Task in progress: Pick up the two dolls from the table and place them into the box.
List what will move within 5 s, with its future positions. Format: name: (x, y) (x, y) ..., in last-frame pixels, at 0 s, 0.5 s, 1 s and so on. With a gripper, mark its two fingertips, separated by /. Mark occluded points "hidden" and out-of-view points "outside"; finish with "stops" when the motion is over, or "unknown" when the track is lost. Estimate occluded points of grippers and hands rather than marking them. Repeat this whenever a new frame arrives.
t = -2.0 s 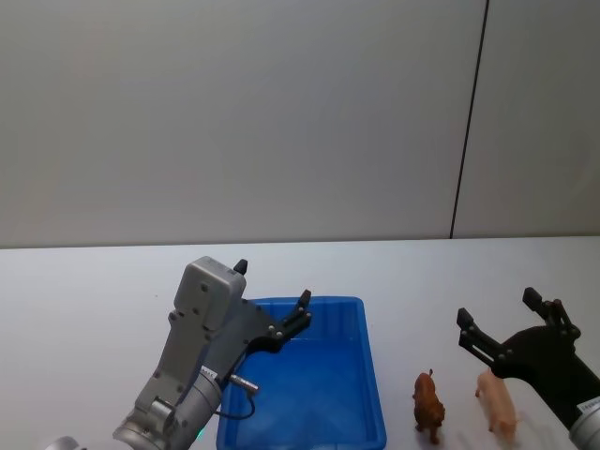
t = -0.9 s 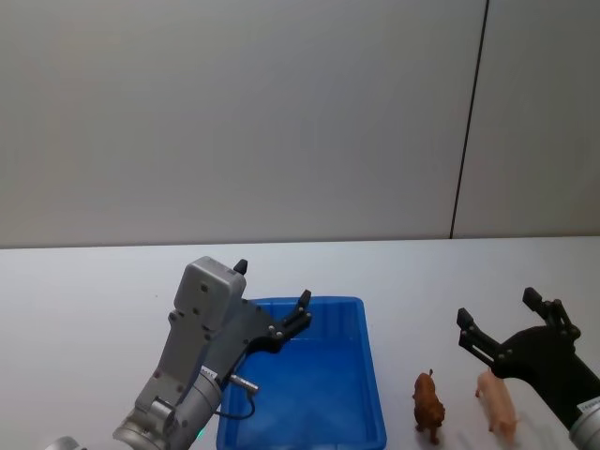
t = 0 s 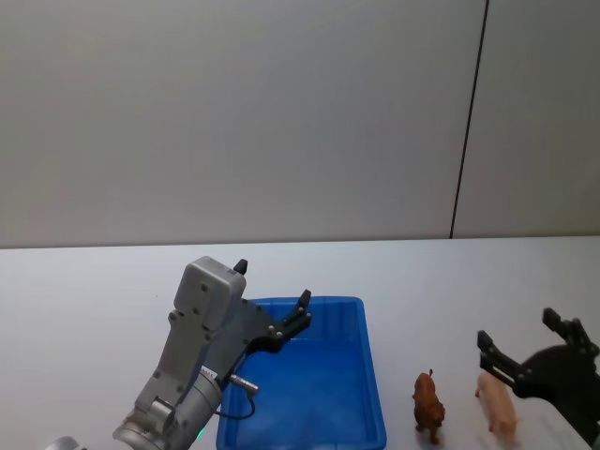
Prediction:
pink toy pig: (497, 404) (497, 404) (497, 404) (497, 404) (498, 396) (487, 359) (448, 317) (383, 357) (319, 398) (299, 413) (297, 415)
right gripper: (482, 333)/(547, 310) (493, 381)/(556, 357) (487, 426)/(547, 403) (485, 428)/(534, 411) (495, 415)/(523, 406) (496, 381)/(519, 374) (460, 333)/(483, 324) (401, 345)/(426, 330) (342, 358)/(369, 335) (335, 365)/(377, 329) (367, 384)/(417, 347)

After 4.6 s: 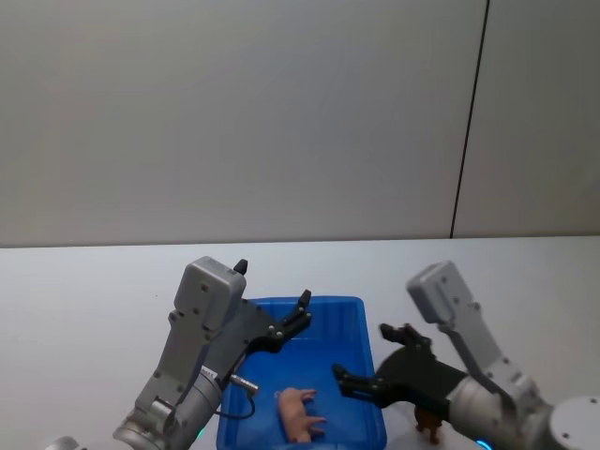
pink toy pig: (297, 415) (297, 415) (297, 415) (297, 415) (297, 415) (297, 415) (297, 415) (295, 416) (286, 419) stops
brown toy lion: (428, 406) (428, 406) (428, 406) (429, 405) (431, 394) (415, 382) (371, 388) (334, 393) (325, 397) stops
left gripper: (244, 261)/(307, 292) (244, 261)/(307, 292) (244, 261)/(307, 292) (244, 261)/(307, 292) (244, 261)/(307, 292) (244, 261)/(307, 292) (244, 261)/(307, 292) (244, 261)/(307, 292) (244, 261)/(307, 292) (244, 261)/(307, 292) (199, 289)/(263, 318)
right gripper: (336, 367)/(382, 327) (375, 388)/(426, 352) (408, 409)/(461, 376) (413, 420)/(456, 395) (419, 412)/(451, 398) (406, 393)/(439, 381) (364, 376)/(397, 355) (332, 364)/(367, 335) (339, 376)/(389, 337) (385, 387)/(436, 348) (404, 391)/(455, 352)

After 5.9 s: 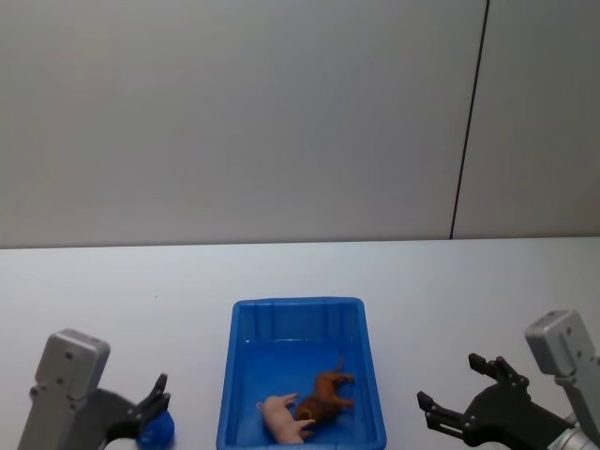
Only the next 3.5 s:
round blue toy: (155, 429) (155, 429) (155, 429) (151, 428) (153, 415) (168, 379) (224, 343) (278, 368)
left gripper: (99, 352)/(164, 376) (100, 385)/(162, 408) (105, 407)/(164, 431) (122, 408)/(172, 428) (140, 398)/(176, 414) (158, 363)/(189, 380) (213, 316)/(245, 342) (254, 296)/(301, 336)

